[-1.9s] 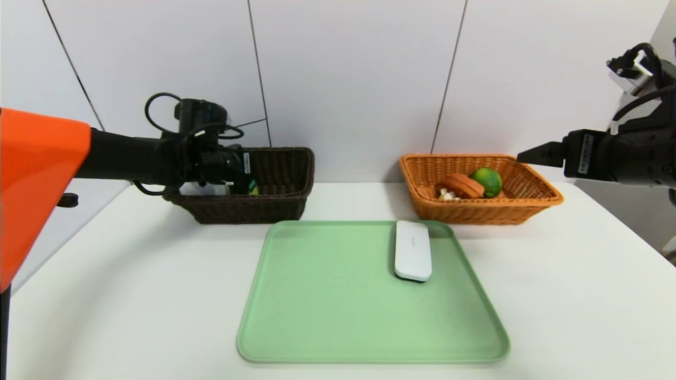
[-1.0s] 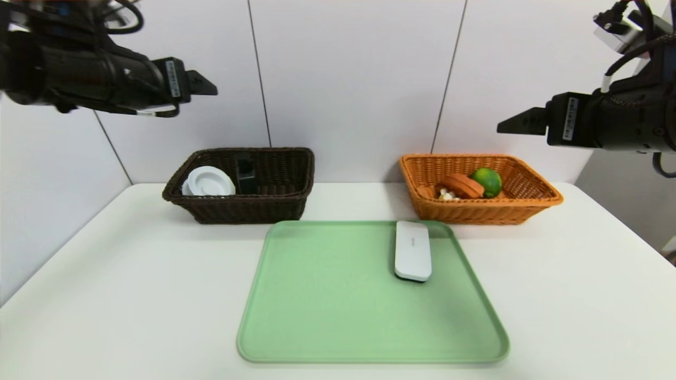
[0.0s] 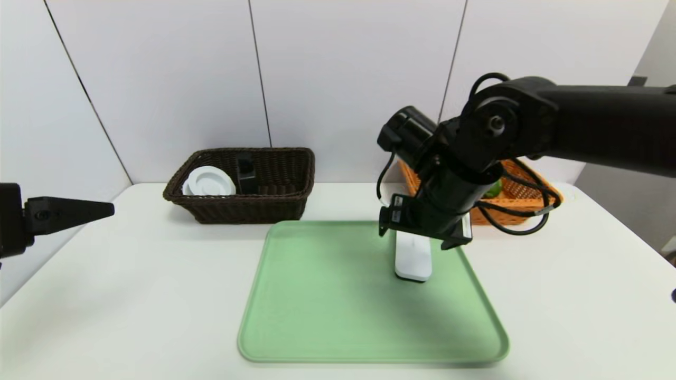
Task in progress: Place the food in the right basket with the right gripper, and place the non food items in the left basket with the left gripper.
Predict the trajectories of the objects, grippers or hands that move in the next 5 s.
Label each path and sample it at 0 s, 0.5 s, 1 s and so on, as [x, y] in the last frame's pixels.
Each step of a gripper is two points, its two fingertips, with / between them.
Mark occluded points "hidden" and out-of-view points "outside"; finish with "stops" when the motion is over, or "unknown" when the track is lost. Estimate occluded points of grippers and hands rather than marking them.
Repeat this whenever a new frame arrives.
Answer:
white power bank: [413, 250] [413, 250] [412, 250] [412, 250] [412, 250] [412, 250] [412, 250] [408, 250] [389, 235] [344, 174] [308, 126]
robot's left gripper: [25, 213]/[103, 205] [23, 231]/[101, 224] [31, 237]/[108, 229] [45, 229]/[120, 221] [52, 230]/[126, 223] [57, 224]/[130, 216] [58, 224]/[131, 216] [58, 224]/[131, 216] [56, 223]/[129, 215] [55, 223]/[128, 216] [60, 248]/[133, 242]
robot's right gripper: [389, 233]/[447, 245] [376, 234]/[428, 245] [378, 237]/[430, 247] [384, 237]/[438, 246] [389, 239]/[441, 248] [392, 244]/[443, 252] [391, 246]/[442, 255] [400, 249]/[430, 254] [376, 242]/[408, 245] [326, 168]/[356, 164] [295, 119]/[325, 112]

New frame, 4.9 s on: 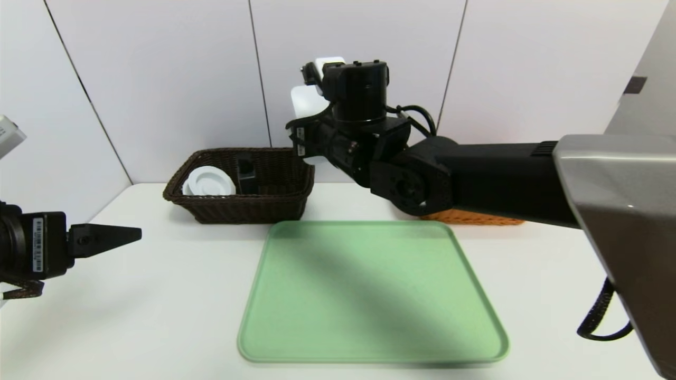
white power bank: [313, 125] [296, 129] [283, 132] [279, 138] [285, 151] [283, 164] [266, 188] stops
robot's left gripper: [59, 237]/[132, 230] [61, 278]/[134, 273] [60, 285]/[133, 281] [62, 265]/[134, 259] [60, 269]/[131, 262] [65, 272]/[136, 266] [69, 272]/[139, 266] [49, 214]/[121, 204] [14, 210]/[94, 204] outside/[69, 198] outside/[16, 219]
robot's right gripper: [299, 128]/[329, 123] [289, 121]/[317, 111] [268, 133]/[296, 122] [265, 136]/[293, 127] [271, 153]/[297, 144] [272, 160]/[300, 151] [265, 154]/[303, 141] [274, 77]/[326, 64] [381, 112]/[433, 95] [448, 163]/[512, 160] [580, 174]/[667, 187]

